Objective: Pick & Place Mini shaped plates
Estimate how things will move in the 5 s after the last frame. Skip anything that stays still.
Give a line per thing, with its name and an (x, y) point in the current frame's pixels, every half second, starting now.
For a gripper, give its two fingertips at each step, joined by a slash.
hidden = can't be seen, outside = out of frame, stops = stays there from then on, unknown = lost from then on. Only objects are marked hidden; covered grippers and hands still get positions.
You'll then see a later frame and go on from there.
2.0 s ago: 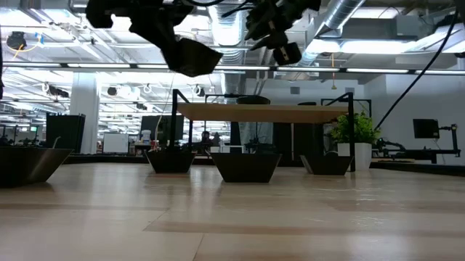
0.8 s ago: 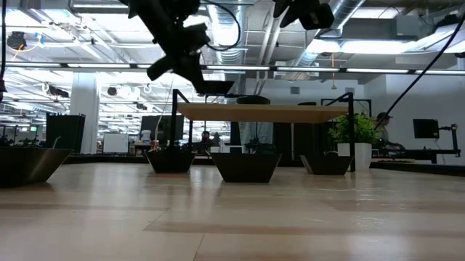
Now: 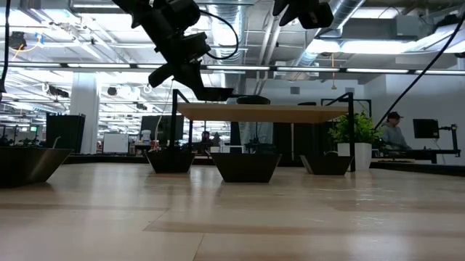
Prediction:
robot's left gripper: (203, 93)/(203, 93) (204, 93)/(204, 93) (203, 93)/(203, 94) (203, 93)/(203, 94) (205, 92)/(201, 95) (204, 92)/(200, 96) (203, 84)/(199, 87) (185, 49)/(184, 46) (155, 80)/(157, 74) (152, 96)/(160, 89) (140, 103)/(150, 97)
robot's right gripper: (276, 15)/(281, 24) (276, 15)/(281, 24) (276, 15)/(281, 24) (276, 15)/(281, 24) (276, 15)/(281, 24) (276, 15)/(281, 24) (276, 15)/(281, 24) (277, 16)/(282, 25) (276, 19)/(280, 27) (276, 22)/(280, 30) (274, 32)/(276, 37)

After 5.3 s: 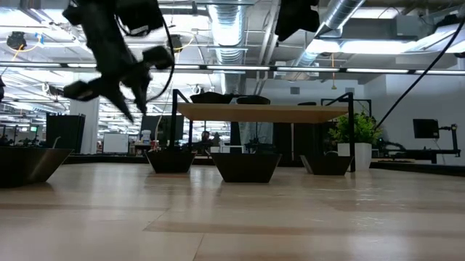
robot's left gripper: (133, 122)/(144, 118) (160, 128)/(166, 125) (161, 138)/(164, 135) (160, 142)/(161, 140) (156, 157)/(158, 156) (159, 154)/(160, 153) stops
robot's right gripper: (277, 35)/(279, 40) (270, 28)/(273, 34) (270, 27)/(273, 34) (269, 27)/(272, 33) (269, 27)/(272, 33) (269, 27)/(272, 33) (269, 27)/(272, 33) (269, 27)/(272, 33) (269, 27)/(272, 33) (266, 25)/(268, 31) (264, 24)/(267, 31)

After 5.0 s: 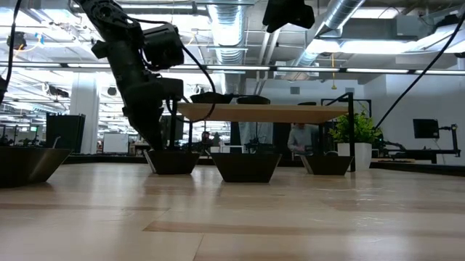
black square bowl: (172, 162) (171, 158) (170, 160) (170, 162) (170, 162) (170, 162) (170, 162) (170, 162) (169, 162) (169, 162) (174, 142)
robot's left gripper: (159, 152)/(160, 152) (161, 133)/(161, 133) (159, 147)/(159, 147) (159, 147)/(161, 146) (159, 152)/(161, 151) (158, 159)/(160, 158) (161, 152)/(163, 151) (161, 157)/(162, 157) (163, 156)/(164, 155) (164, 156)/(164, 156) (165, 130)/(166, 130)

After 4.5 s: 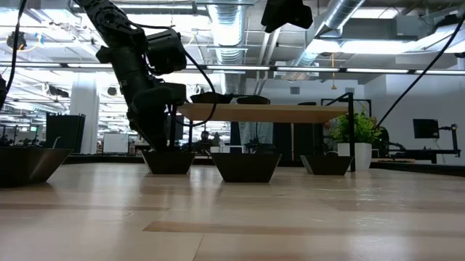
black square bowl: (169, 162) (174, 142) (184, 100) (201, 50) (217, 49) (215, 68) (214, 81) (213, 79) (213, 84) (212, 89) (211, 93)
robot's left gripper: (164, 156)/(164, 156) (165, 130)/(166, 130) (166, 99)/(166, 99) (187, 50)/(187, 50) (202, 45)/(202, 45) (199, 71)/(199, 71) (201, 79)/(201, 79) (198, 81)/(198, 81) (201, 84)/(201, 84) stops
robot's right gripper: (263, 24)/(266, 31) (263, 24)/(266, 31) (263, 27)/(266, 33) (276, 45)/(279, 48) (284, 47)/(286, 49) (311, 47)/(312, 50) (313, 58)/(313, 61) (312, 58)/(312, 62) stops

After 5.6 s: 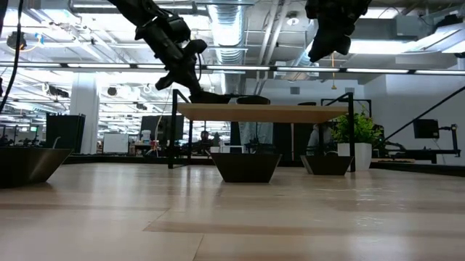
robot's left gripper: (198, 91)/(200, 90) (199, 78)/(203, 73) (182, 15)/(186, 5) (127, 58)/(131, 47) (79, 111)/(73, 103) (59, 129)/(49, 122) (37, 152)/(25, 146) (49, 122)/(40, 113) (58, 130)/(51, 124) (38, 148)/(28, 143) (31, 160)/(22, 156)

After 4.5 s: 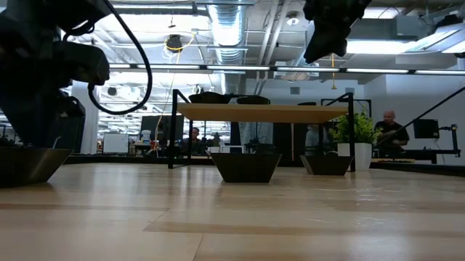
black square bowl: (16, 166) (16, 166) (17, 166) (36, 143) (118, 77) (202, 35) (207, 50) (212, 66) (215, 78) (213, 83) (212, 89)
robot's left gripper: (38, 148)/(28, 143) (31, 160)/(22, 156) (35, 160)/(30, 157) (38, 154)/(38, 154) (137, 69)/(137, 69) (200, 42)/(200, 42) (205, 67)/(205, 67) (204, 77)/(204, 77) (203, 76)/(203, 76) (201, 80)/(201, 80) (203, 87)/(203, 87)
robot's right gripper: (304, 58)/(305, 62) (304, 57)/(305, 61) (304, 57)/(305, 61) (304, 57)/(305, 61) (304, 57)/(305, 61) (304, 57)/(305, 61) (307, 58)/(308, 61) (313, 44)/(314, 48) (336, 43)/(337, 49) (340, 38)/(341, 44) (339, 38)/(340, 44)

